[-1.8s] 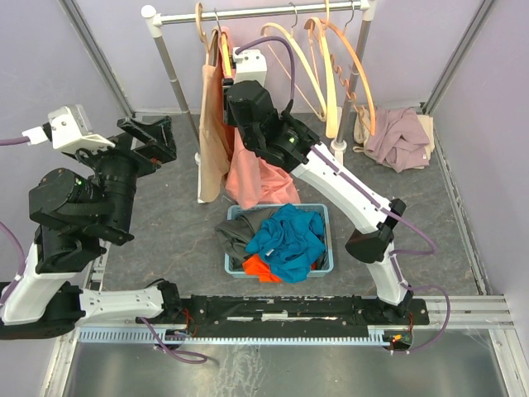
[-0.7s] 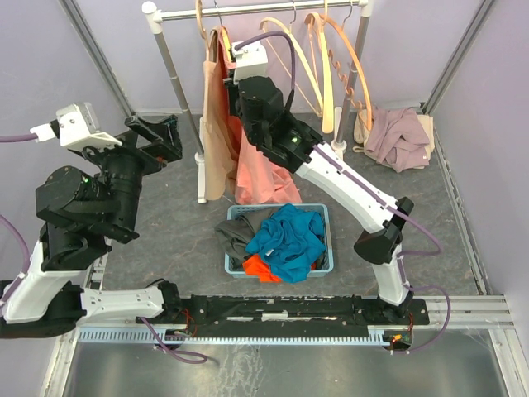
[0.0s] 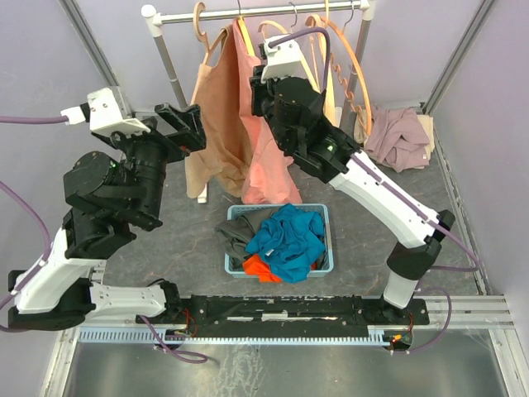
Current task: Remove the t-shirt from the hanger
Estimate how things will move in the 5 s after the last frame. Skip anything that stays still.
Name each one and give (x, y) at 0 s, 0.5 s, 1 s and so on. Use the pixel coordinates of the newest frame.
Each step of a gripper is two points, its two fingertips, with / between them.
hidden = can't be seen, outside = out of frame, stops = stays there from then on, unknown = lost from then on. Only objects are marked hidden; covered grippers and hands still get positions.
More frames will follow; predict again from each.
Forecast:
salmon pink t-shirt: (265, 135) (275, 139) (309, 130) (323, 142) (334, 152) (336, 156) (336, 161) (335, 162) (335, 166) (333, 169) (329, 158)
yellow hanger: (252, 62) (263, 78) (307, 74) (317, 84) (325, 93) (325, 97) (324, 100) (324, 100) (325, 97) (325, 95) (323, 87)
tan t-shirt: (219, 122) (226, 126) (239, 129) (237, 130) (235, 131) stops
robot's left gripper: (159, 117)/(199, 106) (176, 106)/(216, 97) (223, 93)/(265, 93) (240, 61)/(286, 70) (266, 75)/(309, 84) (269, 77)/(310, 82) (278, 78)/(305, 81) (294, 75)/(294, 75) (321, 85)/(321, 85) (320, 94)/(320, 94) (326, 98)/(326, 98)
robot's right gripper: (254, 79)/(258, 78) (271, 103)/(275, 102) (328, 114)/(332, 112) (350, 131)/(354, 129) (357, 137)/(361, 135) (357, 142)/(361, 139) (355, 145)/(358, 142) (355, 144)/(358, 141) (352, 139)/(356, 136) (349, 140)/(353, 138) (346, 136)/(350, 134)

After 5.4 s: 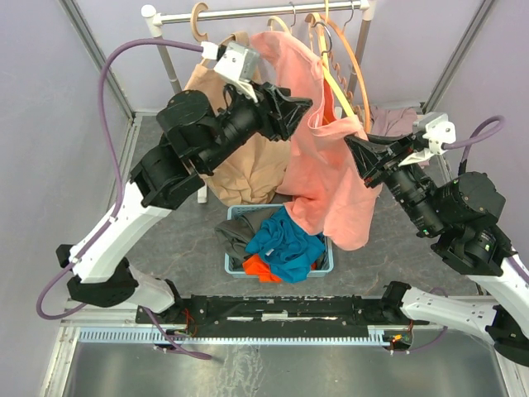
salmon pink t-shirt: (325, 151) (326, 160) (327, 169) (327, 176) (328, 175) (316, 161) (312, 153) (310, 152) (307, 148) (303, 141) (307, 148)
yellow hanger: (322, 83) (319, 90) (317, 97) (316, 102) (317, 100) (304, 94) (296, 88) (292, 84) (288, 81) (285, 80) (296, 85)
robot's left gripper: (292, 91)/(311, 101) (291, 65)/(319, 83) (303, 64)/(331, 85) (312, 72)/(326, 84) (318, 76)/(318, 76) (306, 63)/(306, 63) (297, 54)/(297, 54) (289, 47)/(289, 47) (283, 44)/(283, 44) (267, 33)/(267, 33) (275, 31)/(275, 31)
robot's right gripper: (347, 134)/(351, 132) (342, 140)/(346, 137) (338, 145)/(341, 143) (340, 149)/(344, 146) (343, 151)/(347, 148) (352, 152)/(370, 139) (362, 171)/(380, 159) (357, 184)/(370, 175) (367, 183)/(367, 183) (356, 189)/(356, 189) (356, 194)/(356, 194)

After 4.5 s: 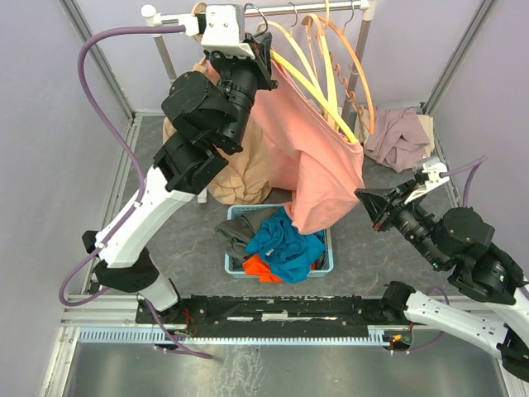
salmon pink t-shirt: (303, 141) (307, 149) (306, 147) (303, 155) (300, 163) (300, 172) stops
yellow hanger: (284, 80) (297, 85) (307, 73) (309, 96) (312, 121) (317, 140) (317, 144) (317, 147) (318, 149) (320, 151) (323, 153)
robot's left gripper: (267, 32)/(267, 32) (275, 30)/(275, 30) (275, 24)/(275, 24) (282, 43)/(282, 43) (305, 76)/(305, 76) (313, 96)/(313, 96) (315, 100)/(315, 100) (318, 103)/(318, 103) (319, 106)/(319, 106) (316, 104)/(320, 106) (287, 105)/(305, 113)
robot's right gripper: (355, 189)/(355, 189) (355, 195)/(355, 195) (355, 192)/(355, 192) (388, 167)/(399, 164) (396, 136)/(416, 129) (328, 139)/(351, 127) (323, 145)/(344, 136) (321, 148)/(336, 141) (323, 145)/(331, 142) (326, 145)/(329, 143) (327, 148)/(331, 146)

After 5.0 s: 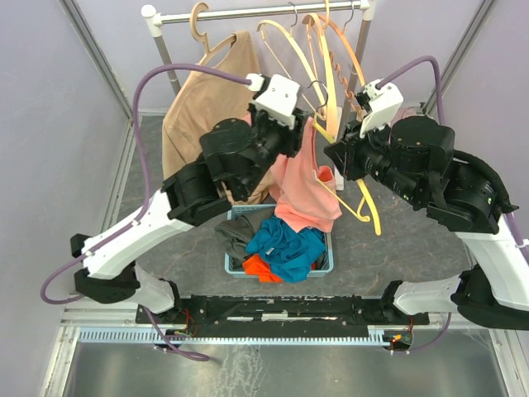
salmon pink t-shirt: (300, 174) (300, 170) (299, 170) (300, 171) (301, 169) (299, 163) (296, 154) (249, 142) (250, 164) (278, 201) (274, 217)
yellow hanger: (322, 153) (327, 151) (329, 151) (332, 151) (345, 150) (377, 145) (409, 138) (407, 132) (399, 132) (392, 132) (382, 132)
robot's left gripper: (290, 104)/(307, 112) (275, 113)/(302, 129) (294, 129)/(318, 148) (298, 123)/(312, 132) (288, 106)/(288, 106) (277, 84)/(277, 84) (280, 76)/(280, 76) (223, 26)/(223, 26) (259, 44)/(259, 44) (267, 126)/(267, 126) (268, 186)/(268, 186)
robot's right gripper: (327, 147)/(331, 146) (331, 145)/(334, 143) (332, 146)/(336, 144) (336, 147)/(339, 145) (346, 146)/(350, 145) (406, 155)/(409, 153) (429, 145)/(434, 143) (419, 133)/(424, 131) (413, 133)/(418, 132) (404, 133)/(409, 132) (393, 131)/(397, 130)

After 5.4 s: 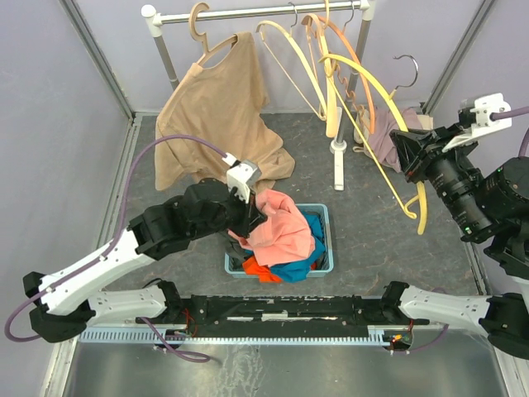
salmon pink t-shirt: (276, 227) (279, 233) (285, 238) (283, 238) (280, 234) stops
yellow hanger: (379, 130) (376, 130) (372, 126) (358, 123) (329, 115) (297, 99) (290, 76) (285, 75) (280, 73) (276, 72) (273, 71)
robot's left gripper: (266, 217)/(266, 217) (279, 236)/(279, 236) (291, 247)/(291, 247) (290, 233)/(297, 238) (276, 213)/(289, 220) (240, 177)/(258, 183) (207, 137)/(233, 137) (178, 125)/(213, 124) (163, 123)/(200, 121) (154, 116)/(197, 113) (195, 113)/(236, 115)
robot's right gripper: (389, 129)/(394, 128) (385, 130)/(389, 129) (383, 126)/(387, 124) (366, 119)/(370, 118) (333, 113)/(338, 112) (297, 91)/(301, 89) (289, 62)/(293, 61) (276, 53)/(280, 52) (273, 59)/(276, 58) (277, 60)/(291, 57) (318, 59)/(336, 55)

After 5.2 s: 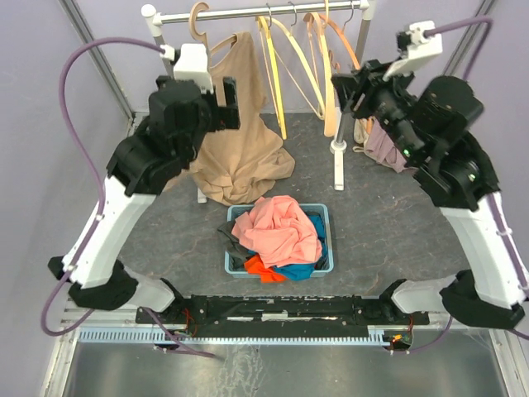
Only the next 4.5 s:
beige plastic hanger: (210, 55) (210, 55) (210, 55) (210, 55) (210, 55) (210, 54) (211, 52) (208, 49) (204, 44) (200, 51)
robot's left gripper: (196, 100)/(235, 102) (174, 71)/(208, 69) (181, 75)/(211, 74) (189, 85)/(207, 85) (189, 82)/(201, 82) (190, 81)/(199, 81) (196, 77)/(204, 77) (201, 70)/(203, 70) (198, 69)/(201, 69) (188, 72)/(191, 72)
robot's right gripper: (334, 76)/(352, 72) (373, 114)/(389, 111) (361, 119)/(376, 115) (360, 120)/(375, 115) (362, 119)/(378, 114) (362, 119)/(377, 114) (362, 119)/(377, 114) (361, 118)/(376, 113) (357, 116)/(372, 111) (352, 116)/(367, 111)

